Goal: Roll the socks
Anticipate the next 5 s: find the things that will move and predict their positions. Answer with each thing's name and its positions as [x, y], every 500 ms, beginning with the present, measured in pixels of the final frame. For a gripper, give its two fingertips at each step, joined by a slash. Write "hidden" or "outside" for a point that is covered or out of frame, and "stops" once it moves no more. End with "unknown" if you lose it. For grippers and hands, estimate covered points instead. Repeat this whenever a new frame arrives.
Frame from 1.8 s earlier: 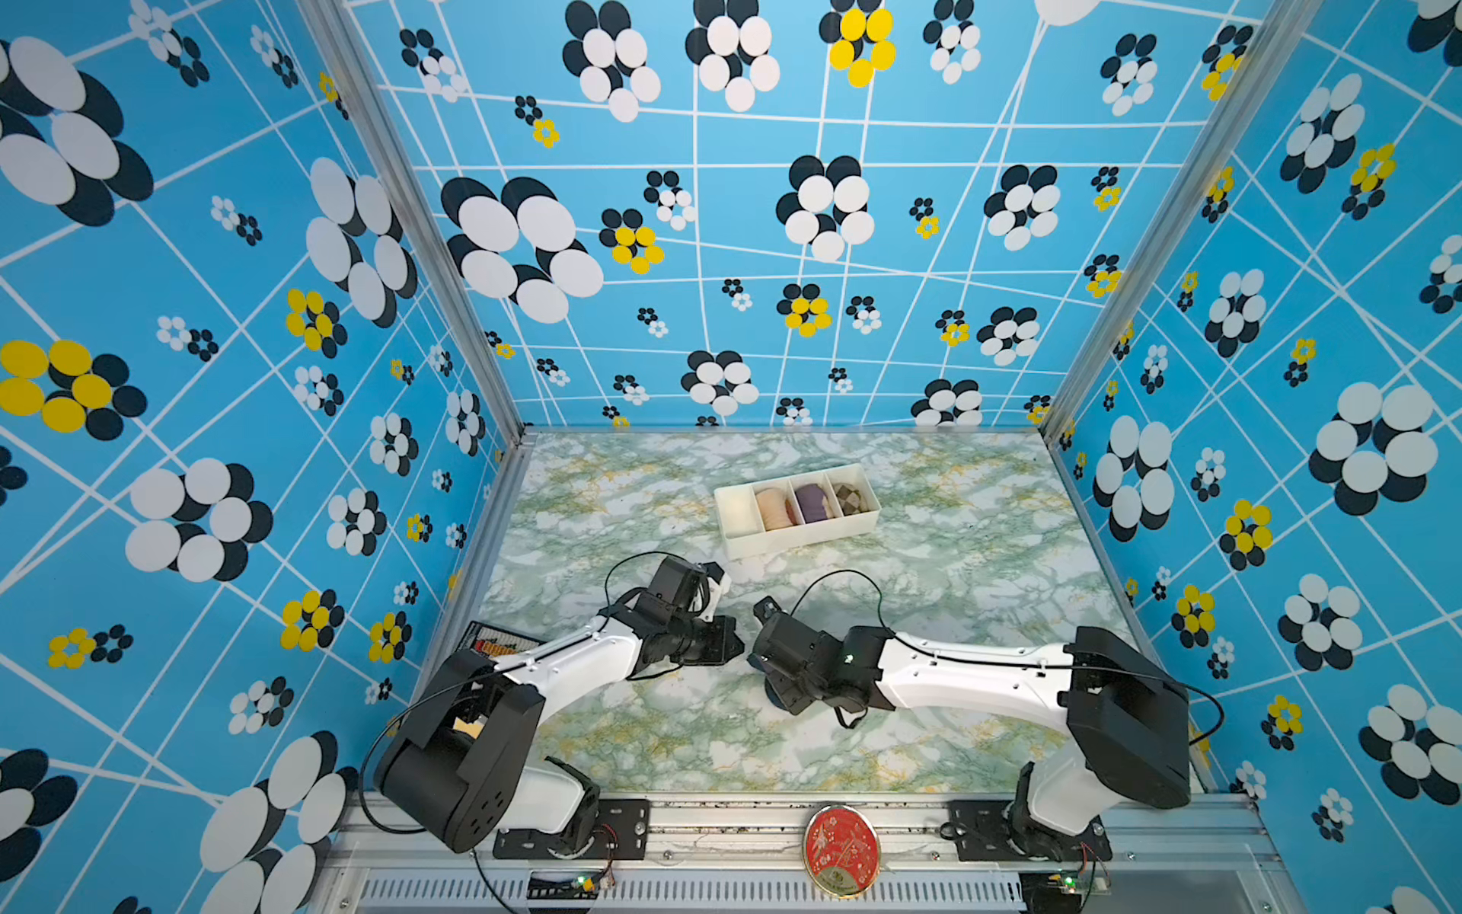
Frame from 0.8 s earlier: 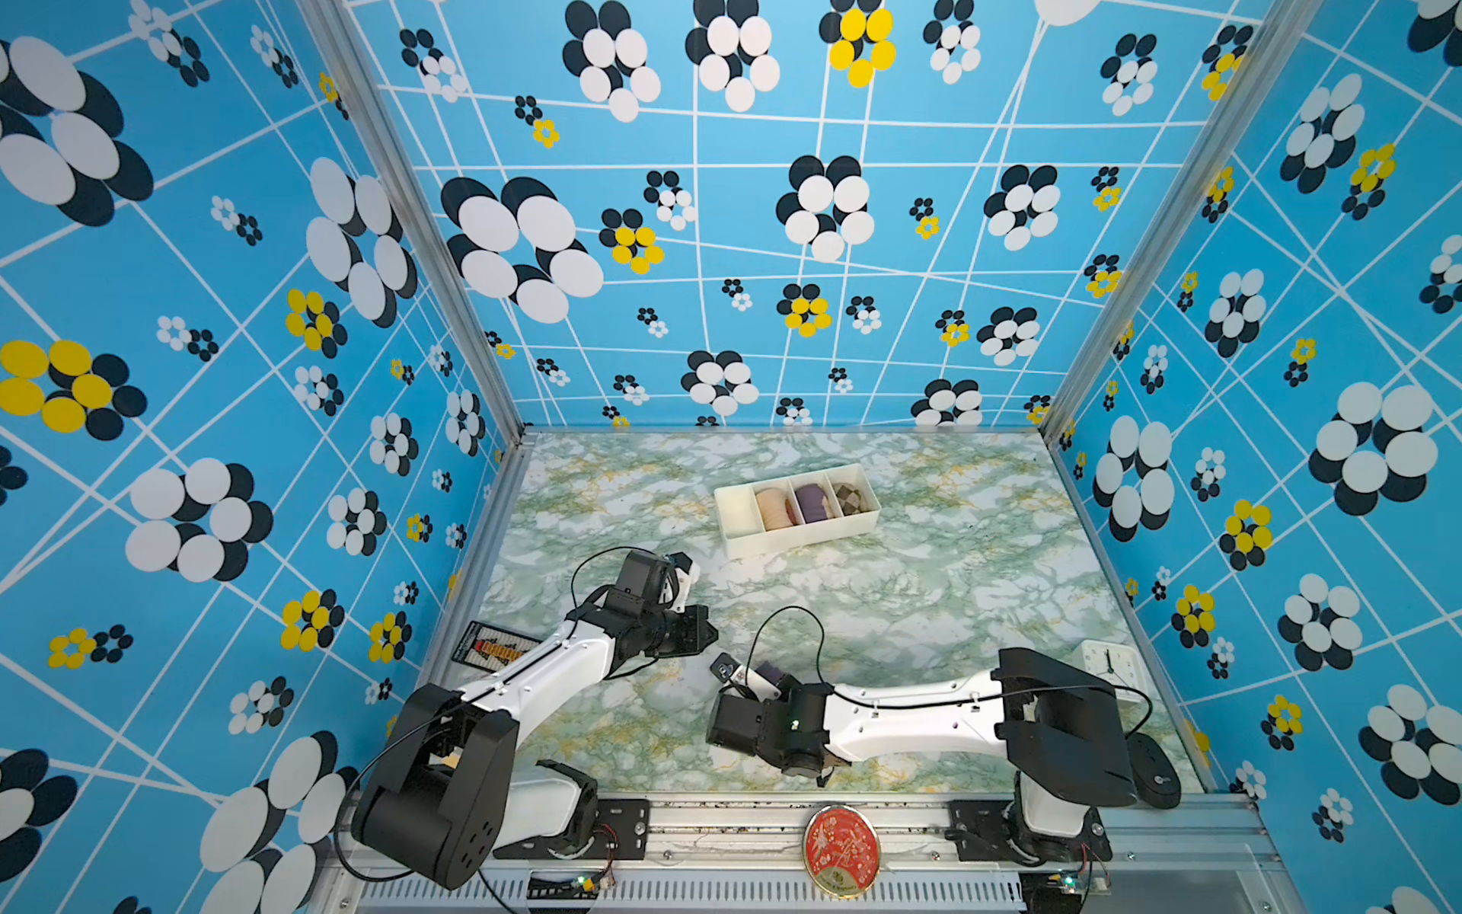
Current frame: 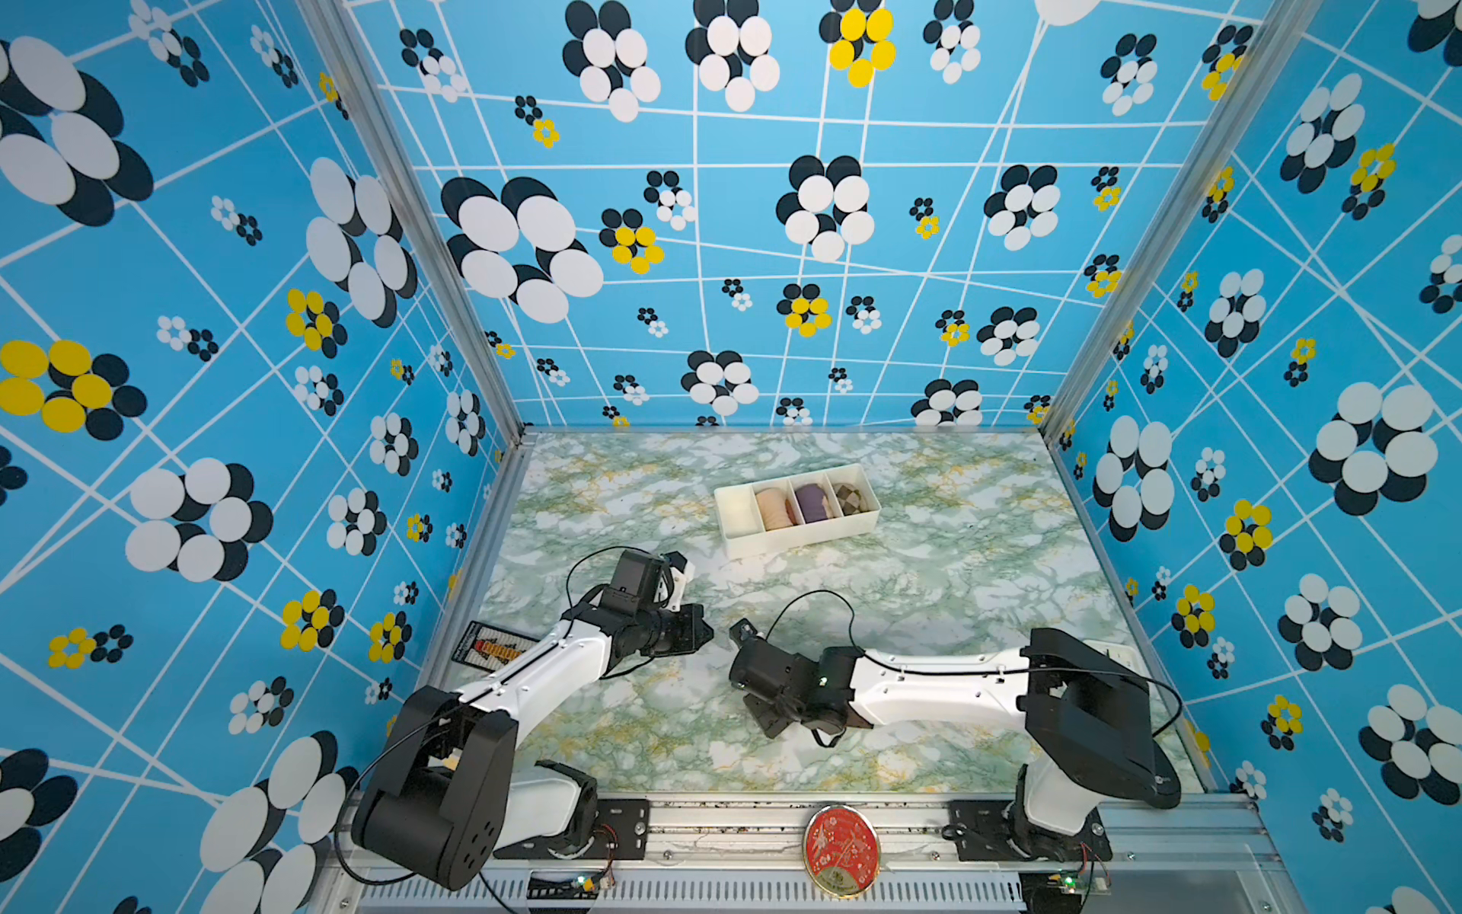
dark purple sock: hidden [761, 672] [766, 669] [772, 667] [782, 670] [789, 672] [791, 673] stops
robot's left gripper: [712, 635]/[712, 635] [714, 636]/[714, 636] [755, 644]/[755, 644] [760, 643]/[760, 643] [774, 652]/[775, 652] [777, 650]/[777, 650] [777, 650]/[777, 650] [778, 643]/[779, 643] [794, 652]/[794, 652] [798, 666]/[798, 666] [798, 666]/[798, 666]
robot's right gripper: [765, 696]/[767, 694] [764, 676]/[766, 675] [761, 671]/[770, 668] [756, 675]/[775, 667] [768, 681]/[789, 672] [775, 681]/[797, 671] [782, 681]/[805, 670] [785, 679]/[807, 667] [782, 681]/[804, 668] [783, 681]/[805, 668] [798, 669]/[824, 656]

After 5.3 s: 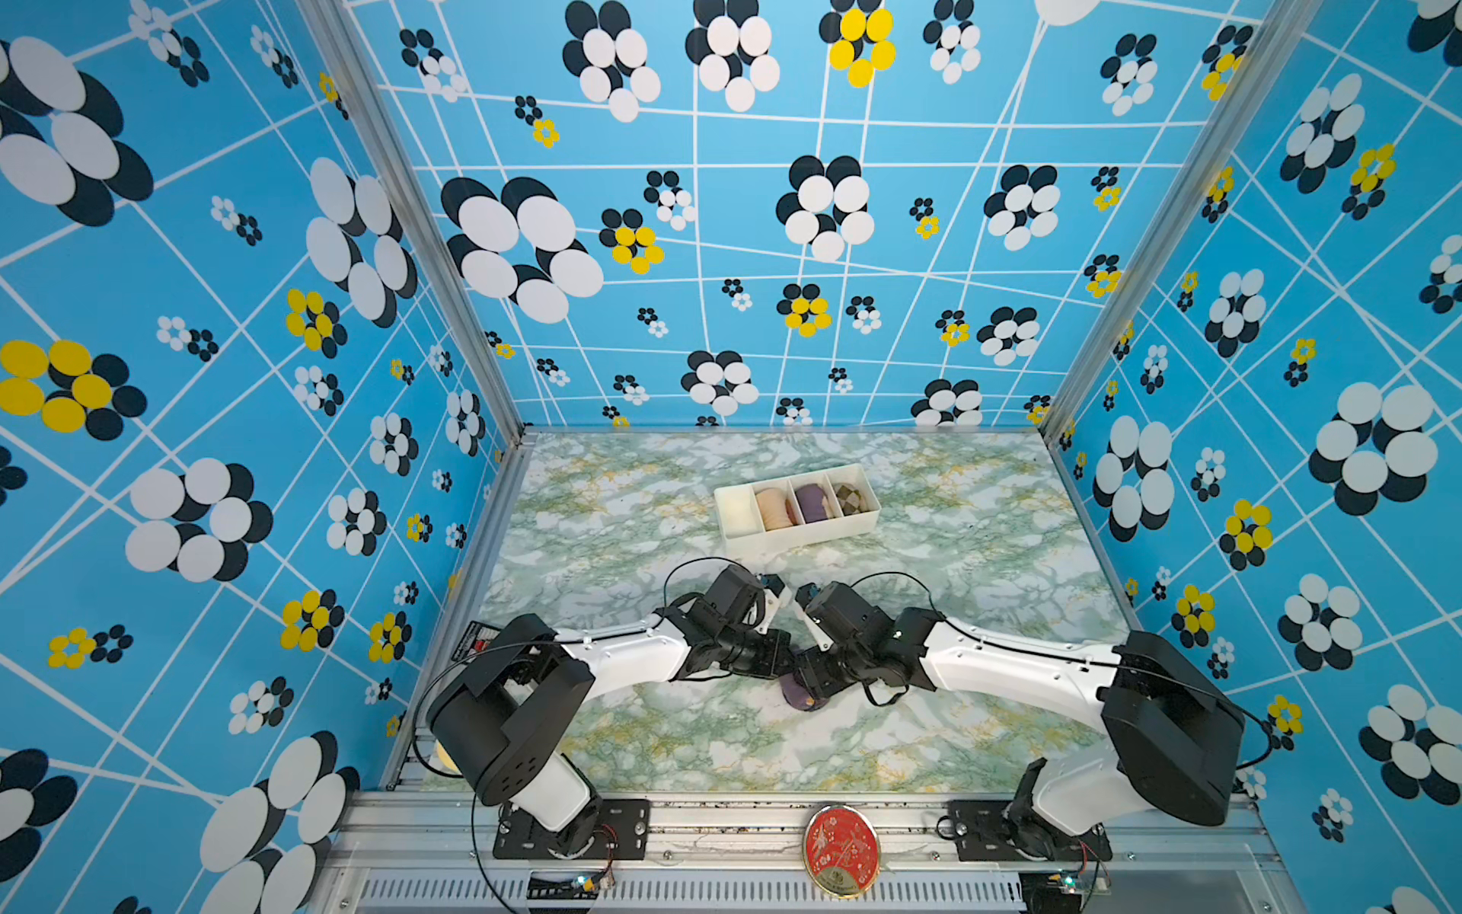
dark purple sock: [797, 681] [797, 681] [795, 680] [789, 677] [773, 671] [772, 667] [761, 603] [729, 480] [724, 490] [726, 498] [729, 500]
robot's left gripper: [798, 667]/[798, 667] [798, 668]/[798, 668] [795, 665]/[795, 665] [792, 662]/[792, 662] [767, 642]/[767, 642] [719, 615]/[720, 615] [694, 608]/[695, 607] [689, 594]/[690, 593] [682, 581]/[683, 581] [663, 566]/[667, 565] [660, 567]/[664, 567]
robot's right gripper: [796, 678]/[822, 665] [790, 684]/[817, 671] [784, 688]/[811, 674] [782, 686]/[803, 675] [773, 676]/[779, 674] [776, 673]/[782, 670] [763, 611]/[771, 608] [731, 487]/[738, 485] [718, 491]/[724, 490] [726, 504]/[732, 504] [731, 503]/[738, 503]

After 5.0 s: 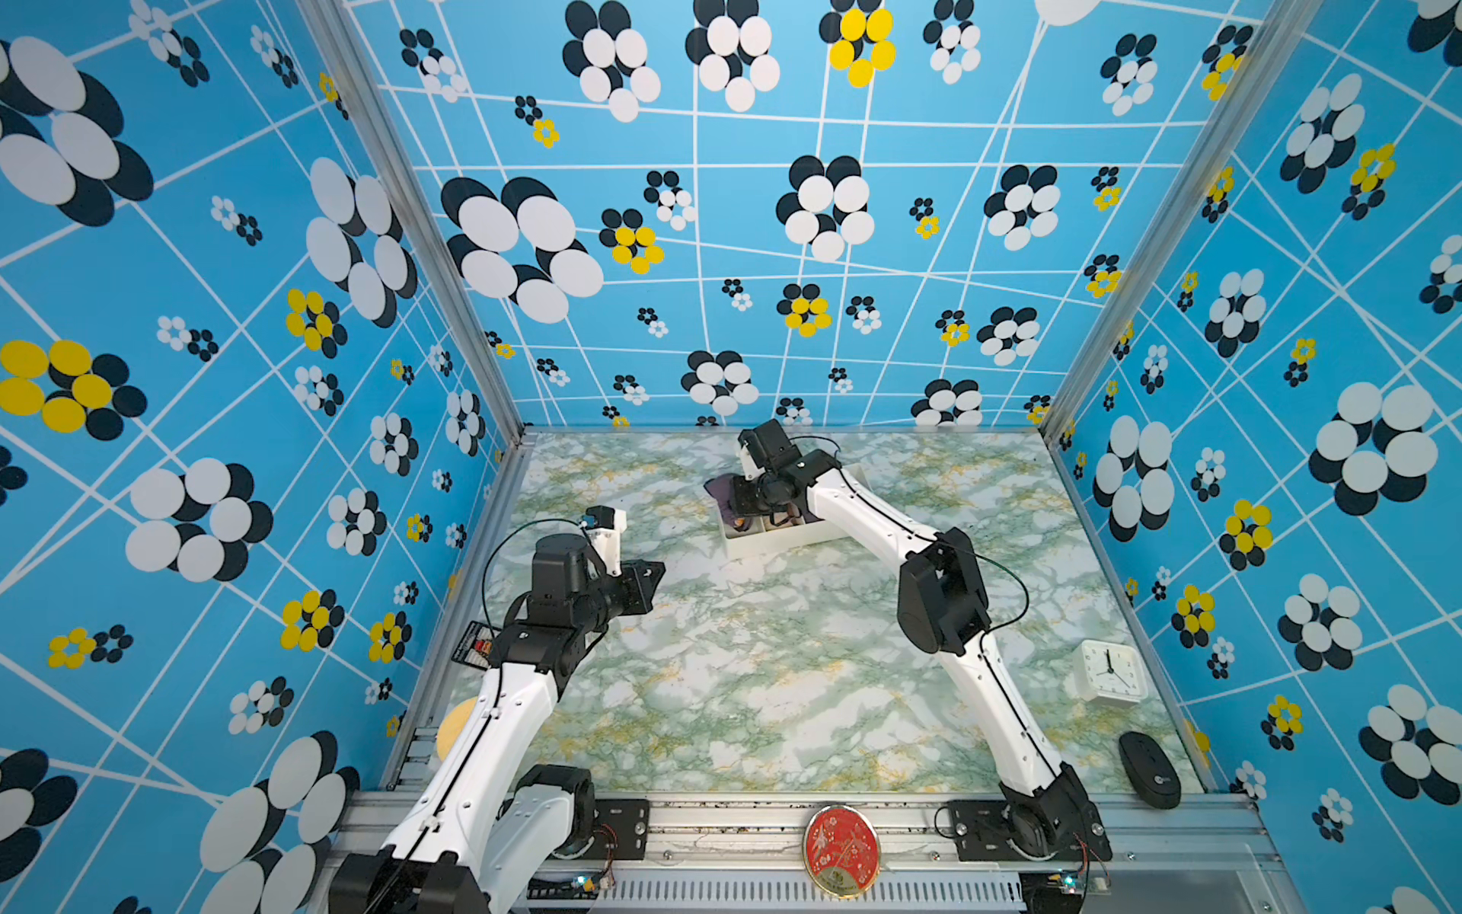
dark purple sock: [729, 500] [733, 500] [749, 512] stops
robot's left gripper: [660, 567]/[664, 567] [659, 569]/[663, 568] [661, 571]/[664, 571] [659, 572]/[666, 571] [656, 574]/[667, 572] [655, 574]/[666, 572] [651, 575]/[664, 573] [632, 579]/[677, 574] [619, 574]/[667, 568] [603, 570]/[654, 562] [602, 559]/[656, 557]
robot's right gripper: [731, 503]/[738, 503] [737, 507]/[744, 506] [754, 523]/[761, 522] [753, 523]/[760, 523] [741, 515]/[769, 513] [741, 513]/[770, 510] [752, 499]/[784, 496] [878, 492]/[915, 497] [976, 559]/[1025, 573] [1007, 561]/[1055, 580] [990, 547]/[1034, 562]

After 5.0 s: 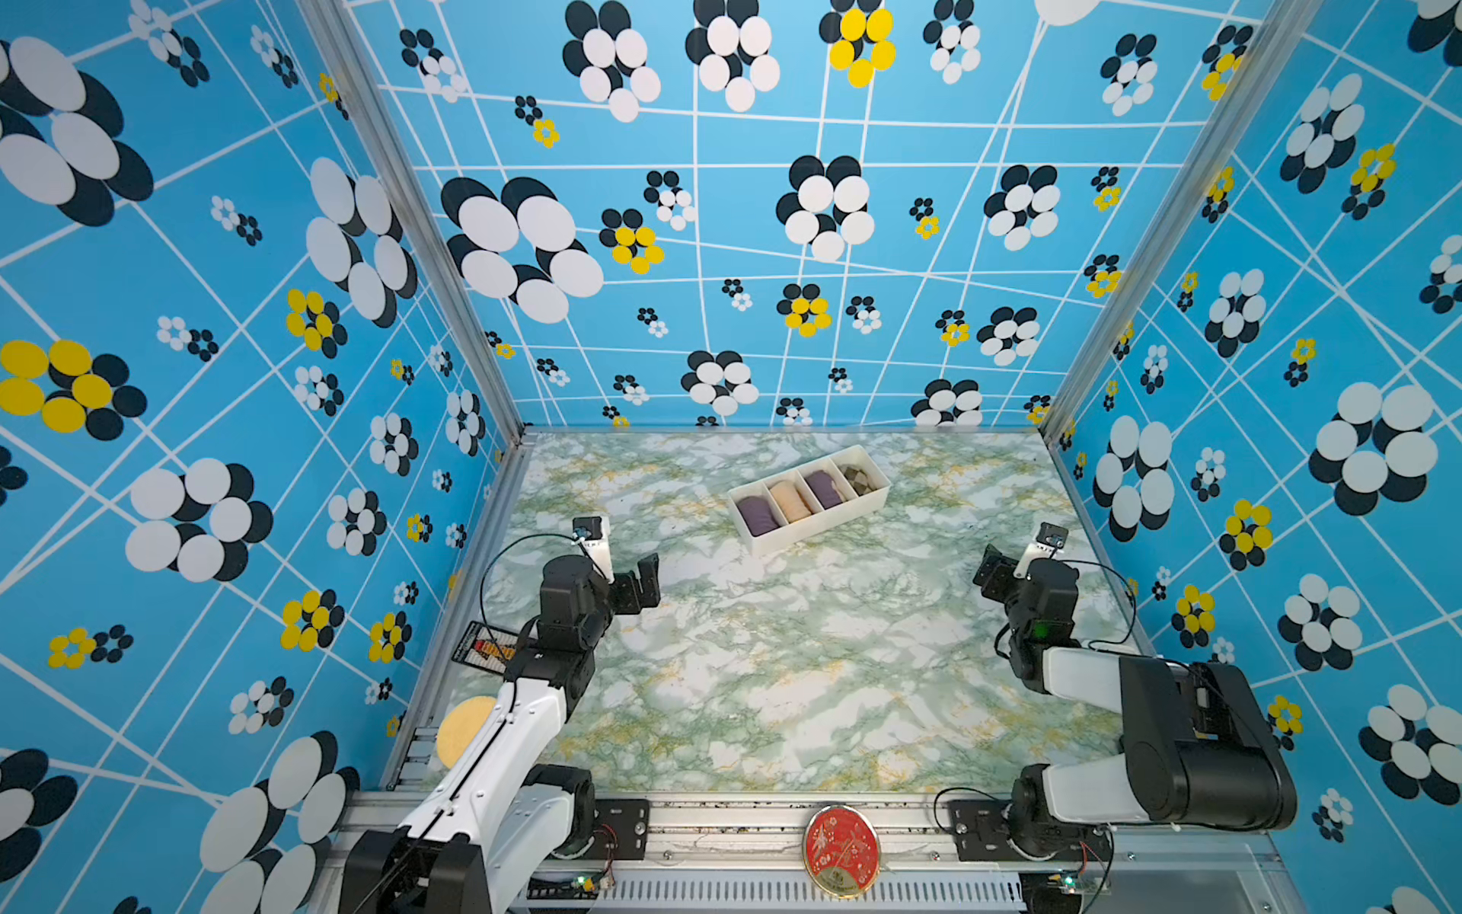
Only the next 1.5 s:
robot's right gripper: [990, 547]/[1034, 562] [956, 546]/[1010, 553] stops

